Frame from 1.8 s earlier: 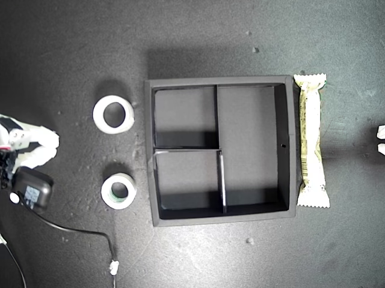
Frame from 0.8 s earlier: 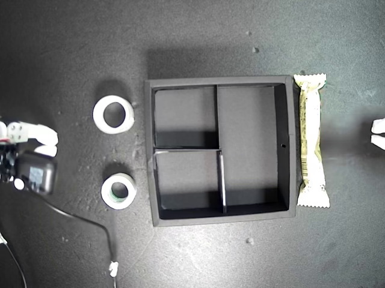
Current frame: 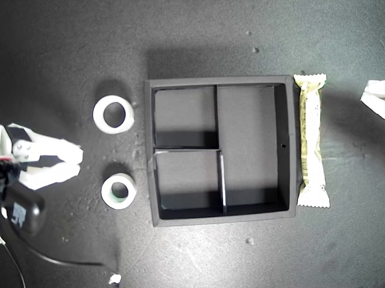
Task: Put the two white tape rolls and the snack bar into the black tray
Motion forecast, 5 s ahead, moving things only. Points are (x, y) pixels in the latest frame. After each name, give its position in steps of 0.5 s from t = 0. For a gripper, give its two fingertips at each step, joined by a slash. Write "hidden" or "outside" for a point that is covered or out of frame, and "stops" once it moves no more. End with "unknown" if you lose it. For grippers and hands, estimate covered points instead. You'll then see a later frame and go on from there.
larger white tape roll: (113, 115) (113, 115) (113, 115) (113, 115) (113, 115) (113, 115) (110, 114) (105, 113) (105, 115) (116, 129) (145, 133)
yellow-green wrapped snack bar: (312, 141) (312, 141) (312, 141) (312, 141) (312, 141) (312, 141) (312, 141) (312, 141) (316, 140) (325, 138) (317, 175)
robot's left gripper: (79, 163)/(80, 160) (88, 147)/(90, 136) (89, 137)/(92, 125) (94, 134)/(99, 121) (102, 133)/(107, 120) (103, 133)/(109, 120) (101, 134)/(107, 121) (98, 127)/(99, 125) (100, 127)/(101, 124) (113, 144)/(114, 142) (139, 149)/(141, 147)
robot's right gripper: (359, 98)/(359, 97) (365, 73)/(366, 72) (375, 138)/(375, 138) (373, 152)/(373, 146) (353, 167)/(343, 164) (358, 169)/(344, 165) (359, 169)/(343, 164) (343, 151)/(326, 143) (322, 149)/(304, 141) (319, 140)/(316, 138) (318, 175)/(315, 174)

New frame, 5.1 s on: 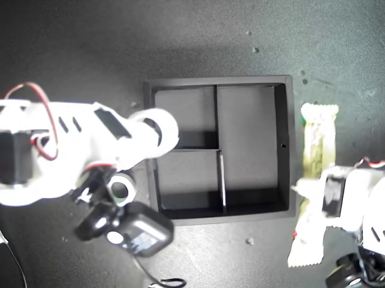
larger white tape roll: (152, 133) (180, 112) (185, 118) (197, 118) stops
smaller white tape roll: (119, 191) (119, 191) (119, 191) (119, 191) (119, 191) (119, 191) (119, 191) (138, 192) (170, 194) (202, 197) hidden
yellow-green wrapped snack bar: (315, 185) (266, 191) (268, 191) (259, 183) (247, 165) (242, 157) stops
robot's left gripper: (147, 144)/(148, 142) (170, 125)/(172, 123) (168, 132)/(170, 130) (183, 135)/(192, 124) (139, 158)/(148, 143) (110, 224)/(117, 212) (110, 212)/(115, 201) (112, 202)/(114, 196) (139, 208)/(140, 206) (189, 209)/(190, 207) (175, 199)/(184, 185)
robot's right gripper: (306, 188)/(303, 187) (260, 197)/(257, 197) (263, 196)/(260, 195) (273, 191)/(256, 188) (307, 152)/(289, 144) outside outside/(383, 151) (384, 151)/(381, 144) outside (379, 143)/(379, 142) (378, 145)/(378, 144)

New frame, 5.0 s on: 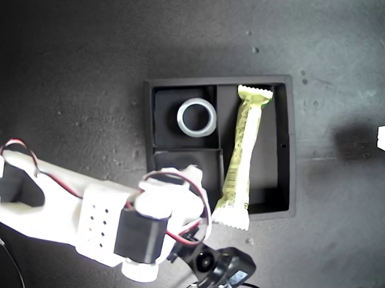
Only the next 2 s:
robot's left gripper: (175, 199)/(184, 185) (102, 186)/(106, 178) (53, 170)/(53, 170) (55, 158)/(55, 158) (46, 153)/(46, 152)
robot's right gripper: (378, 145)/(378, 144) (381, 143)/(381, 142) (372, 129)/(372, 128) (379, 126)/(379, 126) (380, 128)/(380, 126)

